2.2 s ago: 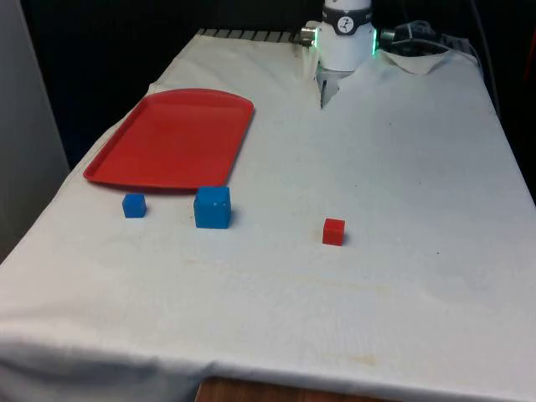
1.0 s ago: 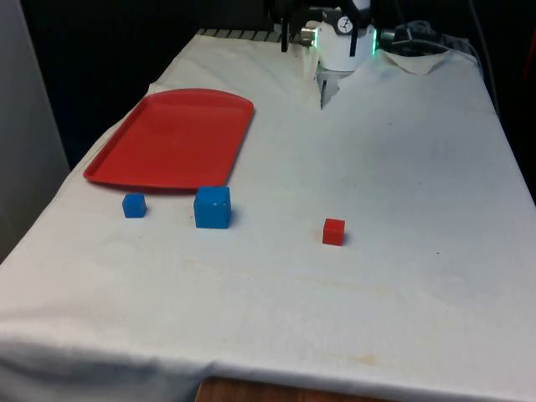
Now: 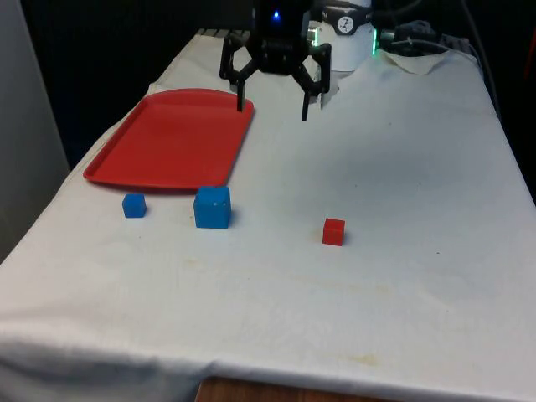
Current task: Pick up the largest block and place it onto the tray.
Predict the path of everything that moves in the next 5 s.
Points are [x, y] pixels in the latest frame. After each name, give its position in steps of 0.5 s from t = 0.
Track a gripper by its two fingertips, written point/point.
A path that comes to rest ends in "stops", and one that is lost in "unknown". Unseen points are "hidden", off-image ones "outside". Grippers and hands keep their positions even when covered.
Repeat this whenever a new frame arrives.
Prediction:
large blue cube: [213, 207] [213, 207] [213, 207] [213, 207] [213, 207] [213, 207] [213, 207] [213, 207] [210, 208] [203, 188] [196, 167]
black two-finger gripper: [240, 111]/[304, 120] [218, 128]/[281, 137] [198, 145]/[260, 155] [184, 163]/[246, 170] [180, 179]/[240, 185] [181, 192]/[238, 197] [185, 202]/[235, 206] [192, 210]/[231, 214] [192, 210]/[229, 214] [185, 191]/[222, 195] [177, 171]/[215, 174]

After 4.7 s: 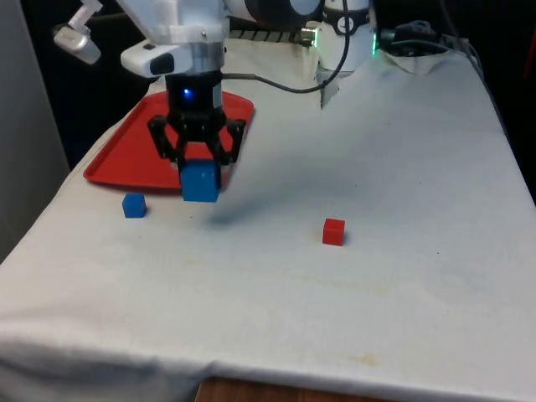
large blue cube: [200, 181] [193, 158] [181, 143] [173, 123] [169, 117] [161, 111] [156, 103] [151, 95] [146, 88] [145, 85] [149, 99]
black two-finger gripper: [182, 184]/[219, 188] [173, 162]/[213, 165] [162, 146]/[201, 150] [153, 126]/[192, 129] [150, 119]/[189, 123] [142, 115]/[180, 118] [138, 106]/[174, 110] [134, 98]/[168, 102] [130, 90]/[163, 94] [129, 88]/[162, 91] [133, 102]/[166, 105]

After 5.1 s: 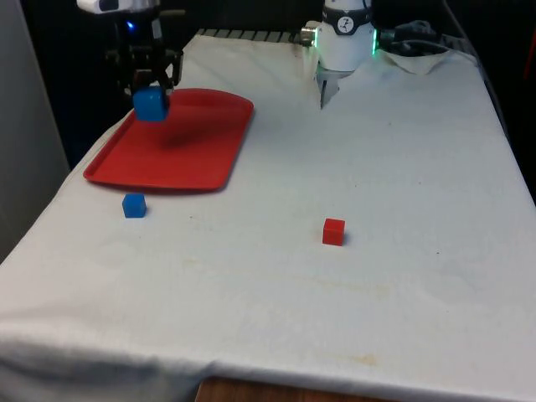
large blue cube: [150, 103] [154, 123] [156, 136] stops
black two-finger gripper: [134, 106]/[167, 108] [137, 125]/[169, 127] [138, 136]/[172, 139] [134, 136]/[176, 138] [130, 132]/[177, 135] [126, 125]/[175, 126] [123, 114]/[173, 116] [119, 99]/[171, 101] [116, 85]/[169, 86] [115, 77]/[169, 79] [117, 74]/[173, 76]

